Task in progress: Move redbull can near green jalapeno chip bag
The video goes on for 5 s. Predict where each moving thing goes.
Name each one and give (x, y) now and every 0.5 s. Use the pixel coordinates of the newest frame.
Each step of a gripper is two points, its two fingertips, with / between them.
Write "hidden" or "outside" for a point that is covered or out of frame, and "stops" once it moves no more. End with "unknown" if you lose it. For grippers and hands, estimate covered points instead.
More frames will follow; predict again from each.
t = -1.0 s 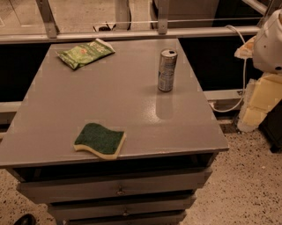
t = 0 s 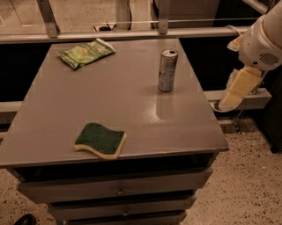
Red Bull can: (167, 70) (167, 70) (167, 70) (167, 70) (167, 70) (168, 69) (174, 56) (166, 52) (147, 42) (130, 36) (116, 38)
robot gripper with yellow fingers: (223, 107)/(229, 47) (202, 97)/(214, 47) (183, 91)/(197, 47) (168, 86)/(183, 49) (158, 82)/(172, 52) (156, 74)/(165, 59) (162, 59)/(169, 49) (154, 55)/(161, 46) (136, 44)/(142, 36) (119, 38)/(125, 30) (106, 40)/(112, 32)

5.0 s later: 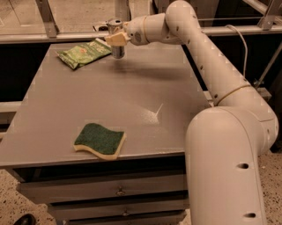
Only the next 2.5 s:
Red Bull can: (116, 38) (113, 40) (110, 42) (107, 44) stops
robot gripper with yellow fingers: (106, 40)/(112, 32) (102, 41)/(108, 34) (98, 43)/(105, 35) (95, 44)/(102, 37) (93, 45)/(100, 37) (92, 51)/(101, 35)

